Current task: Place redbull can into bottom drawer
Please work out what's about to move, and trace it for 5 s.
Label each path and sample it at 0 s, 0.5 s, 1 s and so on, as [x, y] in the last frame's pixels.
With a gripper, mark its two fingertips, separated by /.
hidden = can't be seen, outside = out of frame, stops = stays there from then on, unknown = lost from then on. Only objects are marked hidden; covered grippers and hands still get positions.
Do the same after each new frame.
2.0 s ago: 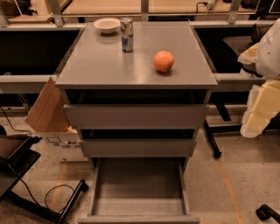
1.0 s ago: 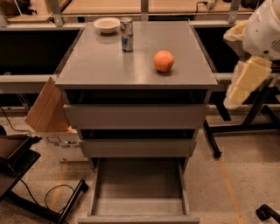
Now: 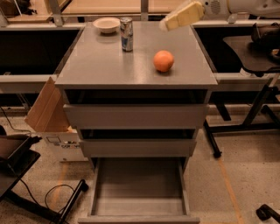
robot gripper with yellow fingers: [162, 27]/[165, 21] [161, 24]/[165, 19] [154, 24]/[157, 19] [131, 30]/[138, 20] [109, 36]/[121, 24] [105, 34]/[117, 23] [103, 28]/[118, 19] [104, 27]/[122, 19] [104, 30]/[123, 21] [105, 32]/[123, 22] [110, 31]/[122, 23]

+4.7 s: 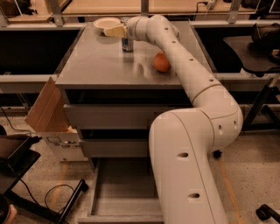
redbull can: [127, 35] [126, 35] [125, 35] [124, 35] [121, 25] [117, 10] [121, 22] [133, 46] [150, 68] [143, 78] [146, 104]
robot gripper with yellow fingers: [105, 32]/[122, 22] [112, 30]/[121, 24] [114, 29]/[120, 24] [114, 29]/[120, 24] [112, 19]/[118, 16] [108, 5]/[115, 4] [110, 16]/[118, 11] [119, 39]/[128, 30] [136, 61]/[144, 50] [131, 72]/[139, 62] [136, 98]/[144, 89]

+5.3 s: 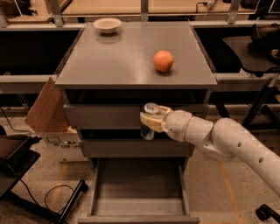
redbull can: [149, 121] [149, 136] [146, 138] [140, 154] [133, 170] [130, 179] [129, 186] [128, 188] [125, 187] [119, 185] [118, 185]
robot gripper with yellow fingers: [140, 116]/[149, 107] [141, 131]/[150, 121] [139, 133]/[147, 123] [133, 151]/[140, 141] [126, 168]/[133, 158] [123, 178]/[130, 168] [122, 186]/[128, 176] [122, 187]/[127, 178] [118, 187]/[123, 177] [113, 185]/[118, 175] [112, 184]/[116, 175]

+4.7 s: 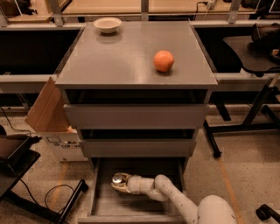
robot gripper with yellow fingers: [112, 184]/[116, 175] [113, 184]/[117, 175] [112, 186]/[116, 175] [111, 194]/[119, 171] [112, 201]/[122, 167] [118, 203]/[128, 168] [132, 207]/[144, 170] [141, 207]/[155, 169] [138, 210]/[151, 172] [142, 214]/[153, 172] [145, 218]/[155, 172]

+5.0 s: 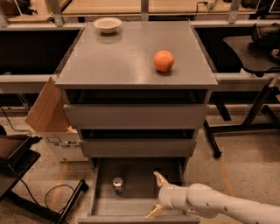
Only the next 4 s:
robot gripper with yellow fingers: [145, 218]/[155, 172] [148, 217]/[157, 170] [150, 216]/[158, 167] [154, 214]/[160, 164] [160, 212]/[162, 161] [166, 209]/[165, 158] [177, 207]/[169, 156] [188, 207]/[176, 157] [198, 212]/[185, 164]

